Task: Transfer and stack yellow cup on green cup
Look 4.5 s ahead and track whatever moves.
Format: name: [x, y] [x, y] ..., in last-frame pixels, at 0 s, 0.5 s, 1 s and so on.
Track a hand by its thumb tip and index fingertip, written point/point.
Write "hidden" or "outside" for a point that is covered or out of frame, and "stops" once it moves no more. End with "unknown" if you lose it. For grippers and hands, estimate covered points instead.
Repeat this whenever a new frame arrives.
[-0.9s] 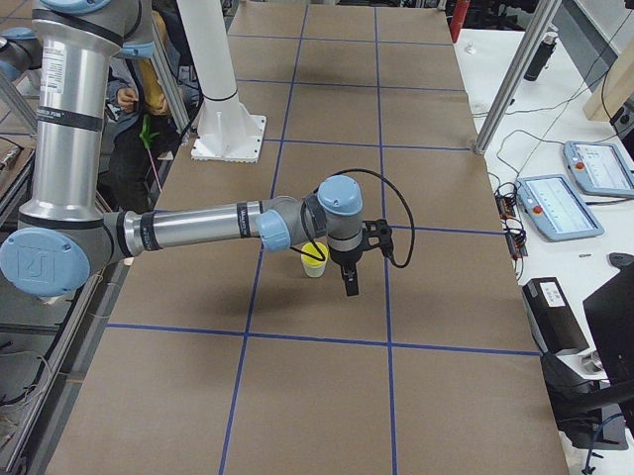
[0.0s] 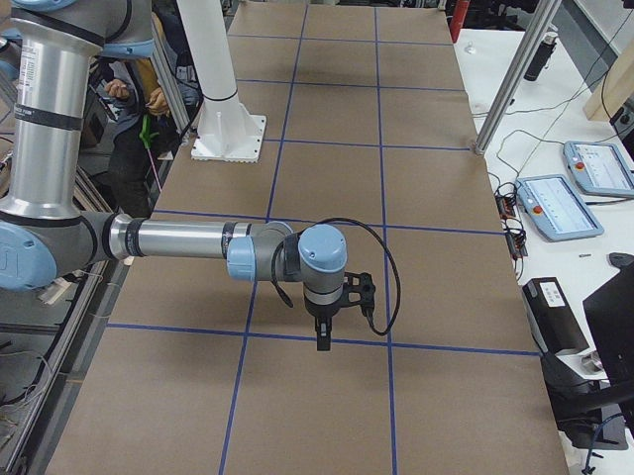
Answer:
human hand on the left: [126, 85]/[129, 92] [134, 85]/[137, 91] [140, 85]/[143, 91] [142, 86]/[145, 92] stops

